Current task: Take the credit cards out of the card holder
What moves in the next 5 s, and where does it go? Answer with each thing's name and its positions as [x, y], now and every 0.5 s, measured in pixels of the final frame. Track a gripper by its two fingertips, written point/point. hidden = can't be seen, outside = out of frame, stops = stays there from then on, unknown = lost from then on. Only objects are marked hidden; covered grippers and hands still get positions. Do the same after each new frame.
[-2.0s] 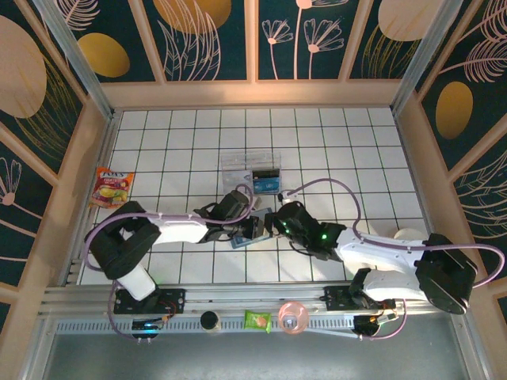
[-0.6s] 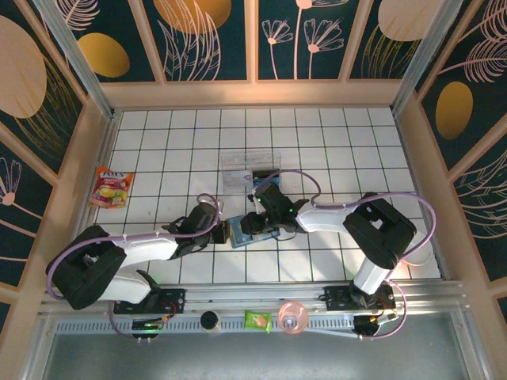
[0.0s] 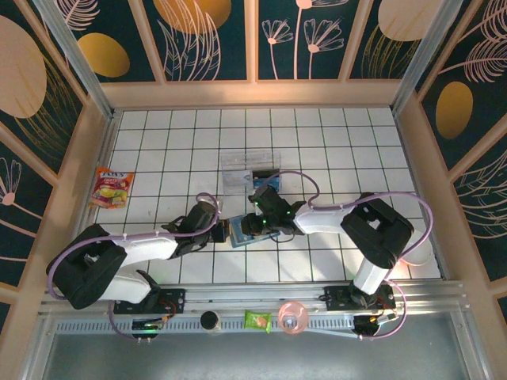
blue credit card: [242, 230] [243, 230] [243, 230] [244, 229] [247, 227] [254, 225] [259, 223] [261, 222] stops
robot's left gripper: [227, 228]/[227, 228] [229, 221]/[230, 221] [230, 227]/[230, 227] [230, 228]/[230, 228] [231, 227]/[231, 227] [229, 227]/[230, 227] [231, 228]/[233, 228] [235, 227]/[235, 227] [236, 226]/[236, 226] [238, 220]/[240, 220] [244, 221]/[245, 221]
robot's right gripper: [244, 228]/[250, 228] [248, 218]/[254, 217] [246, 224]/[252, 223] [248, 225]/[253, 225] [252, 225]/[253, 225] [261, 218]/[261, 218] [262, 218]/[262, 218] [266, 218]/[266, 218] stops

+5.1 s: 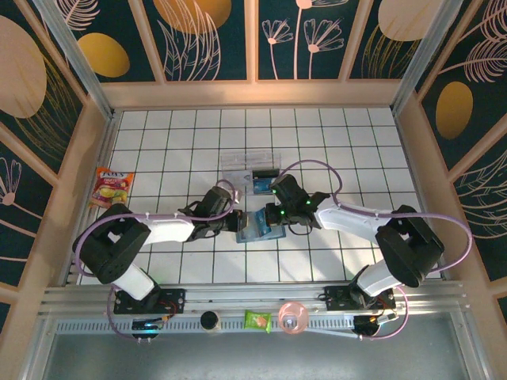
blue credit card: [264, 221] [263, 222] [262, 224] [263, 226] [264, 226] [267, 218] [268, 202] [261, 198] [256, 196] [258, 192] [265, 169]
robot's left gripper: [244, 220]/[246, 220] [254, 222]/[255, 222] [253, 221]/[254, 221] [254, 223]/[254, 223] [254, 223]/[254, 223] [251, 221]/[253, 222] [247, 199]/[253, 200] [249, 198]/[252, 199] [251, 197]/[252, 197] [254, 196]/[254, 196] [261, 166]/[261, 166]
robot's right gripper: [268, 217]/[268, 217] [268, 218]/[268, 218] [267, 220]/[267, 220] [269, 224]/[272, 224] [267, 225]/[269, 225] [273, 217]/[273, 217] [274, 200]/[274, 200] [268, 195]/[268, 195] [263, 196]/[263, 196] [267, 195]/[269, 195] [296, 190]/[299, 191]

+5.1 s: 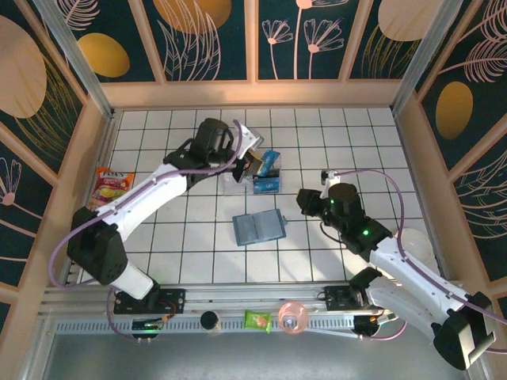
blue credit card: [267, 163] [268, 169] [269, 175] [267, 180] [267, 182] stops
robot's left gripper: [262, 163]/[262, 163] [264, 163]/[264, 163] [268, 173]/[268, 174] [264, 177]/[264, 178] [265, 180]/[265, 180] [264, 183]/[264, 183] [264, 184]/[264, 184] [267, 175]/[268, 182] [252, 132]/[266, 146] [202, 186]/[226, 186] [191, 199]/[212, 195]
robot's right gripper: [299, 192]/[301, 192] [306, 197]/[308, 198] [316, 196]/[318, 197] [315, 199]/[317, 199] [314, 199]/[316, 200] [314, 198]/[316, 199] [314, 199]/[316, 199] [312, 200]/[315, 201] [281, 214]/[290, 215] [245, 232]/[254, 228] [240, 230]/[249, 226]

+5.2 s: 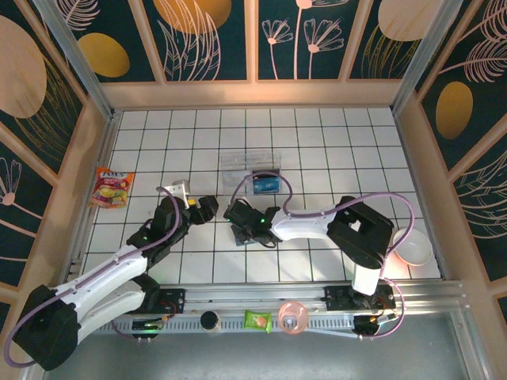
robot's left gripper: [194, 201]/[213, 198] [221, 211]/[223, 210] [241, 222]/[241, 222] [273, 230]/[274, 230] [256, 207]/[256, 207] [231, 228]/[235, 227] [231, 228]/[234, 228] [232, 226]/[234, 226] [233, 226]/[234, 226] [234, 225]/[234, 225] [234, 220]/[235, 220]
robot's right gripper: [242, 228]/[246, 226] [247, 224]/[247, 224] [247, 222]/[255, 220] [272, 215]/[279, 215] [273, 218]/[274, 218] [267, 232]/[267, 232] [251, 222]/[256, 221] [245, 227]/[251, 226] [245, 229]/[251, 228] [247, 228]/[253, 227] [248, 219]/[255, 218]

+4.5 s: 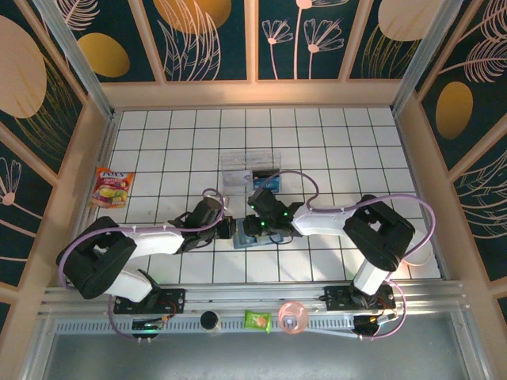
robot's right gripper: [247, 228]/[253, 227] [248, 219]/[255, 218] [249, 219]/[255, 218] [251, 226]/[257, 226] [253, 225]/[259, 225] [257, 225]/[263, 226] [256, 224]/[262, 224] [255, 222]/[260, 222] [254, 226]/[260, 226] [256, 227]/[261, 227] [260, 226]/[260, 226]

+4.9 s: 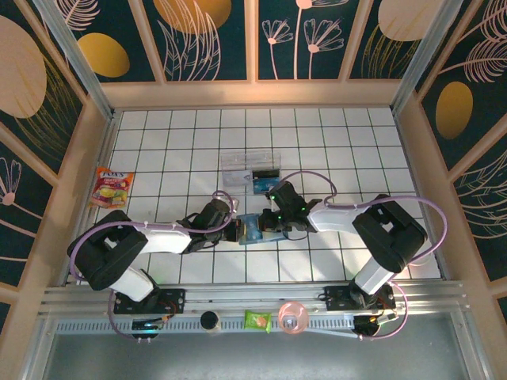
blue credit card: [253, 227] [256, 226] [263, 224] [268, 223] [265, 224] [265, 223] [266, 215] [259, 203] [253, 194] stops
robot's left gripper: [243, 228]/[243, 228] [243, 228]/[243, 228] [243, 228]/[243, 228] [239, 222]/[244, 223] [240, 227]/[243, 227] [242, 227]/[245, 227] [238, 214]/[245, 214] [242, 200]/[248, 201] [245, 197]/[248, 198] stops
robot's right gripper: [260, 226]/[260, 226] [262, 224]/[262, 224] [268, 222]/[268, 222] [274, 221]/[274, 221] [268, 223]/[268, 223] [266, 225]/[268, 225] [269, 211]/[269, 211] [265, 197]/[265, 197] [257, 194]/[257, 194] stops

